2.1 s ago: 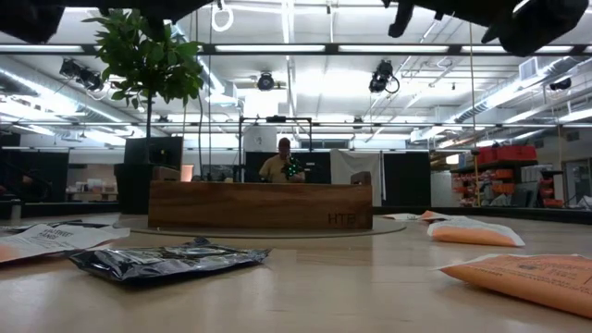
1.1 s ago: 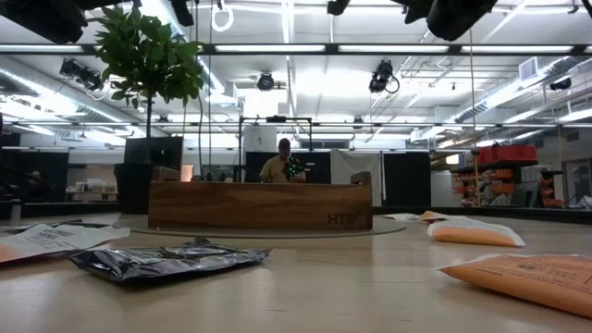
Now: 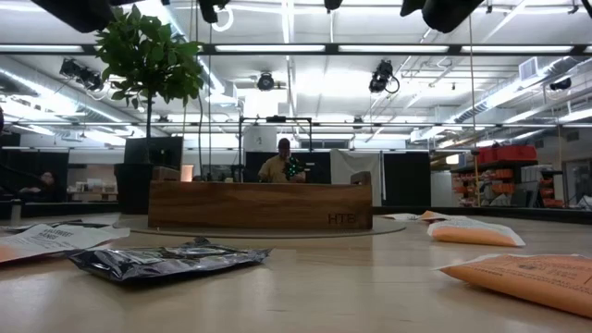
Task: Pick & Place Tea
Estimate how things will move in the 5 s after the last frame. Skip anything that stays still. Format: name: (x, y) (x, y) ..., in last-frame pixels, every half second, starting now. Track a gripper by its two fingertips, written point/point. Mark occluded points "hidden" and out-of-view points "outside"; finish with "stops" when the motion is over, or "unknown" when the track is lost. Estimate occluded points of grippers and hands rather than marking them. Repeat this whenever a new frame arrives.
yellow-green tea packet: hidden hidden hidden hidden hidden hidden hidden hidden (229, 31) (246, 21) (254, 17)
robot's left gripper: outside outside outside outside outside outside (216, 17)/(216, 17) (207, 48)/(207, 47) (207, 33)/(207, 33) (231, 12)/(231, 12) (236, 14)/(236, 13)
robot's right gripper: outside outside outside outside outside outside outside outside/(310, 9) (297, 3)/(296, 20) outside/(282, 16) outside/(277, 9)

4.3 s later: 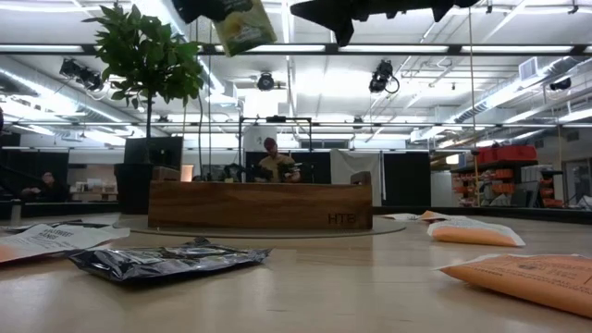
yellow-green tea packet: (242, 23) (251, 19) (257, 17) (248, 37) (227, 89) (212, 137) (205, 154) (201, 168) (201, 177) (201, 185) (202, 189)
robot's left gripper: (223, 19)/(223, 19) (235, 15)/(235, 15) (237, 13)/(237, 12) (227, 20)/(227, 20) (201, 93)/(200, 93) (195, 129)/(195, 129) (187, 152)/(187, 152) (184, 160)/(184, 160) (193, 169)/(193, 169) (184, 172)/(184, 172) (190, 171)/(190, 171)
robot's right gripper: outside/(291, 9) outside/(277, 10) outside/(276, 12) outside/(274, 17) (293, 12)/(291, 32) stops

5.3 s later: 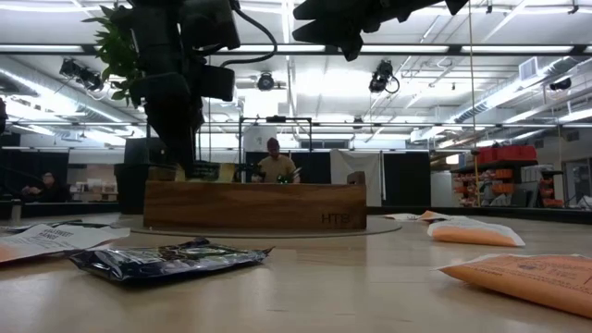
robot's left gripper: (191, 171)/(189, 170) (215, 139)/(212, 137) (244, 125)/(239, 128) (243, 154)/(235, 159) (248, 177)/(236, 182) (250, 182)/(238, 187) (244, 205)/(231, 210) (238, 208)/(226, 211) (241, 208)/(230, 211) (237, 215)/(227, 218) (229, 219)/(228, 219)
robot's right gripper: (295, 16)/(294, 36) (295, 17)/(294, 36) (299, 13)/(296, 35) (306, 39)/(300, 58) (307, 58)/(300, 76) stops

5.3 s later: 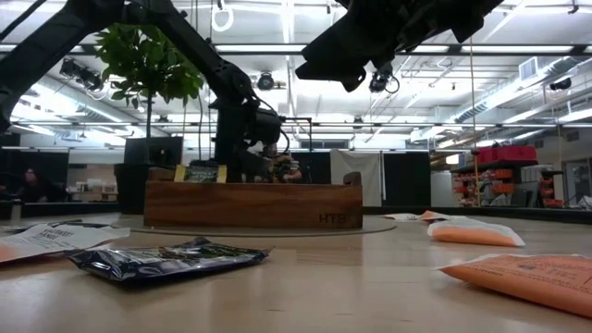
yellow-green tea packet: hidden hidden hidden hidden hidden hidden (240, 80) (242, 32) (243, 0) stops
robot's left gripper: (225, 206)/(223, 207) (237, 195)/(224, 199) (229, 210)/(214, 213) (224, 215)/(213, 216) (212, 202)/(212, 202) (231, 154)/(230, 154) (247, 72)/(247, 72) (248, 14)/(248, 14) outside outside outside
robot's right gripper: (304, 56)/(297, 74) (306, 60)/(300, 78) (305, 60)/(299, 77) (304, 62)/(298, 79) (304, 62)/(298, 79) (311, 64)/(305, 83) (311, 44)/(311, 62) outside outside outside outside

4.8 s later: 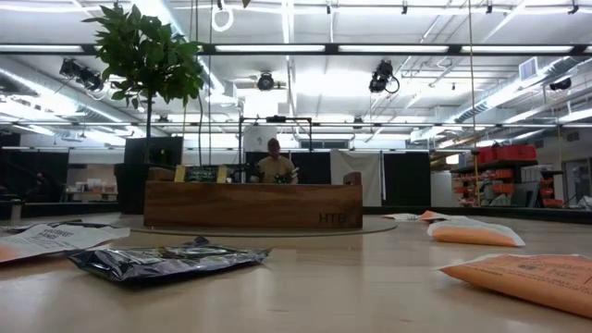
yellow-green tea packet: (246, 0) (248, 0) (247, 1) (247, 3) (245, 7) (242, 22) stops
robot's left gripper: outside outside outside outside outside outside outside outside (247, 1)/outside outside outside
robot's right gripper: outside outside outside (279, 21)/(279, 21) outside (269, 10)/(269, 10) stops

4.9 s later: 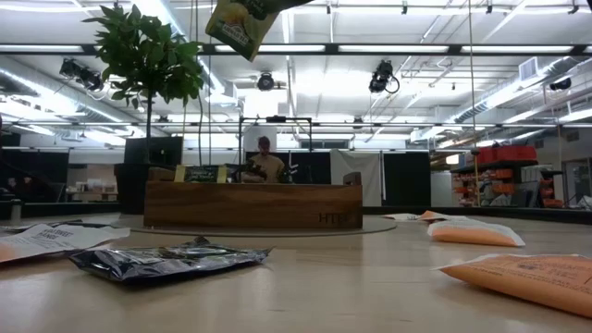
yellow-green tea packet: (243, 23) (229, 48) (218, 86) (209, 90) (204, 130) (206, 144) (199, 136) (197, 146) (196, 155) (197, 163) (204, 192)
robot's left gripper: outside (225, 18)/(225, 18) (219, 67)/(219, 67) (200, 66)/(200, 66) (199, 107)/(199, 107) (197, 126)/(197, 126) (190, 114)/(190, 114) (192, 123)/(192, 123) (187, 133)/(187, 133) (187, 134)/(186, 133) (193, 131)/(194, 129)
robot's right gripper: (269, 11)/(269, 11) (288, 12)/(287, 14) (317, 30)/(314, 34) (320, 64)/(318, 65) (303, 67)/(304, 69) stops

